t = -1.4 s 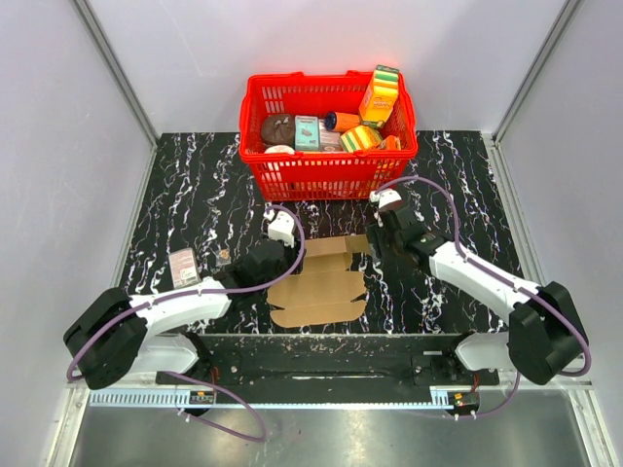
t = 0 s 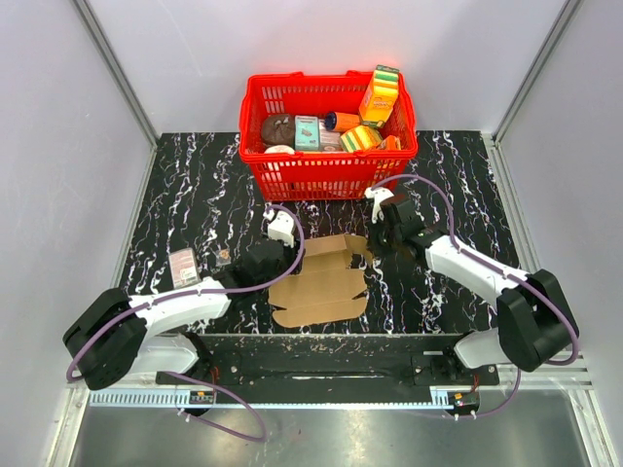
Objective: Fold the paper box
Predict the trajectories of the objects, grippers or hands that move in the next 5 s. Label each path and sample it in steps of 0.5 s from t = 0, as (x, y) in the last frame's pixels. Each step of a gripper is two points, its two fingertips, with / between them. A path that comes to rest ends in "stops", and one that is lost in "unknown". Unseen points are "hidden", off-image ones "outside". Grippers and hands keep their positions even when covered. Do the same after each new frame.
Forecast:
robot's left gripper: (291, 246)/(304, 250) (291, 246)/(303, 250) (292, 246)/(303, 250) (292, 246)/(303, 250) (292, 247)/(303, 250) (292, 247)/(303, 250) (292, 247)/(303, 251) (292, 247)/(303, 251) (291, 246)/(303, 250) (292, 241)/(304, 246) (334, 283)/(334, 283)
robot's right gripper: (368, 247)/(368, 247) (363, 245)/(363, 245) (361, 244)/(366, 243) (364, 260)/(375, 258) (365, 258)/(375, 258) (368, 245)/(384, 241) (369, 240)/(377, 237) (371, 240)/(372, 240) stops

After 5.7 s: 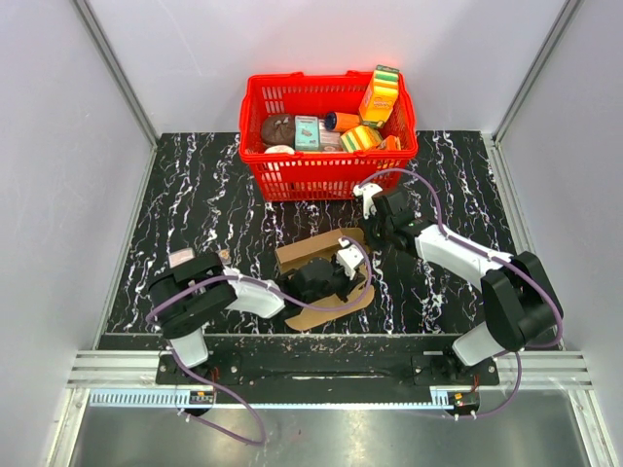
robot's left gripper: (364, 277)/(364, 277) (356, 278)/(356, 278) (358, 274)/(358, 274) (361, 273)/(361, 273) (361, 272)/(361, 272) (361, 272)/(361, 272) (360, 271)/(360, 271) (360, 265)/(361, 265) (348, 265)/(348, 265) (317, 247)/(317, 247) (312, 252)/(312, 252)
robot's right gripper: (366, 242)/(366, 242) (365, 242)/(365, 242) (364, 243)/(364, 243) (363, 244)/(363, 244) (363, 247)/(363, 247) (363, 252)/(363, 252) (365, 254)/(365, 254) stops

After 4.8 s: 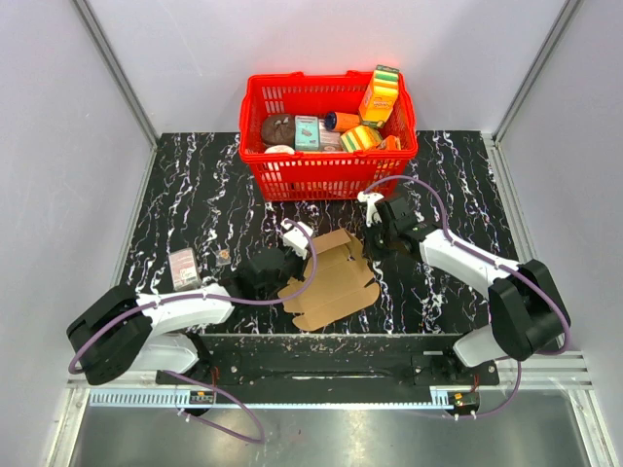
robot's right gripper: (364, 256)/(364, 256) (358, 262)/(358, 262) (351, 269)/(357, 266) (344, 268)/(351, 265) (333, 266)/(340, 261) (347, 252)/(362, 244) (362, 260)/(378, 254) (350, 257)/(364, 252) (346, 260)/(360, 255) (345, 259)/(358, 255) (342, 256)/(355, 251)

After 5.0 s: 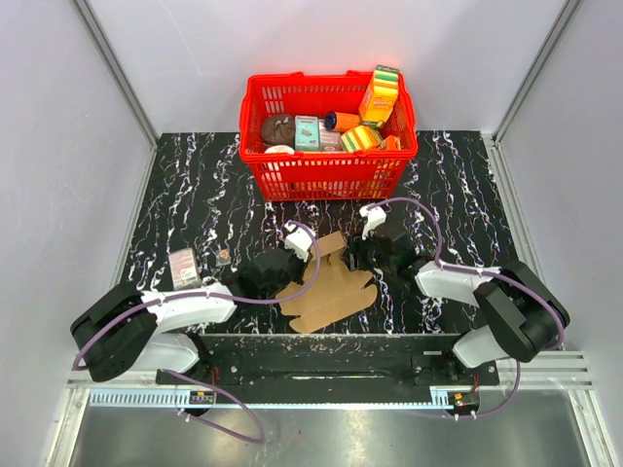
robot's right gripper: (342, 256)/(355, 251) (339, 256)/(351, 251) (335, 254)/(346, 248) (332, 251)/(345, 244) (328, 253)/(340, 245) (331, 252)/(336, 247) (333, 249)/(334, 248) (329, 251)/(336, 245) (326, 247)/(332, 242) (325, 242)/(327, 240) (326, 241)/(326, 241)

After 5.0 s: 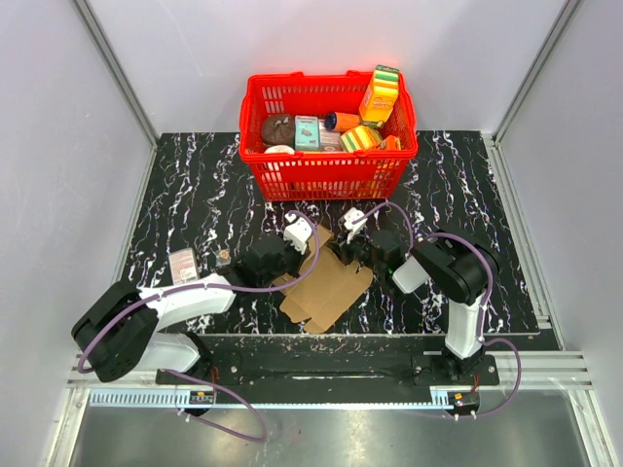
robot's left gripper: (309, 251)/(309, 251) (308, 251)/(308, 251) (305, 247)/(306, 248) (297, 241)/(307, 248) (297, 244)/(319, 264) (298, 247)/(318, 268) (293, 245)/(307, 263) (296, 243)/(306, 256) (297, 249)/(302, 256) (297, 247)/(299, 250) (298, 242)/(300, 246)
robot's right gripper: (326, 241)/(326, 241) (323, 245)/(328, 240) (327, 249)/(333, 242) (333, 238)/(340, 233) (364, 235)/(374, 233) (379, 262)/(389, 262) (376, 264)/(385, 264) (373, 267)/(381, 266) (372, 267)/(381, 267) (372, 265)/(381, 265) (376, 257)/(387, 256)

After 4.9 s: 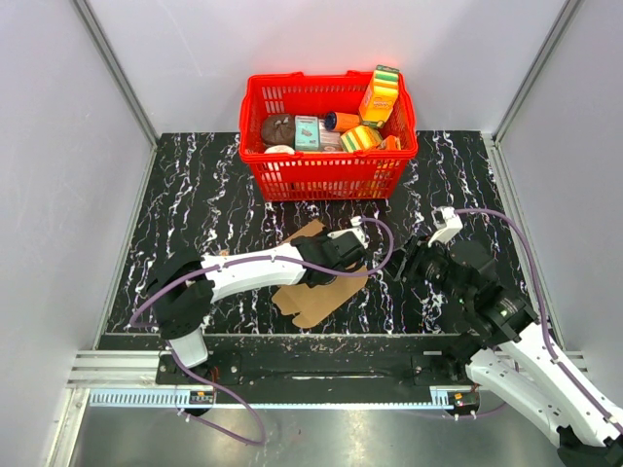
brown cardboard box: (314, 273) (314, 273) (314, 273) (314, 273) (315, 272) (321, 275) (340, 260) (334, 271) (327, 263) (346, 259) (348, 259)
robot's left gripper: (299, 244)/(300, 245) (296, 239)/(303, 249) (299, 242)/(304, 250) (293, 243)/(297, 248) (291, 240)/(292, 242) (292, 240)/(292, 240) (306, 236)/(306, 236) (306, 270)/(306, 270) (312, 270)/(313, 269) (316, 268)/(324, 265) (309, 263)/(318, 260)
robot's right gripper: (376, 257)/(387, 256) (379, 257)/(391, 256) (412, 243)/(427, 246) (428, 243)/(444, 247) (428, 243)/(444, 247) (429, 241)/(448, 244) (441, 223)/(463, 227) (432, 231)/(458, 235) (419, 241)/(445, 246) (412, 247)/(438, 252) (411, 249)/(437, 254)

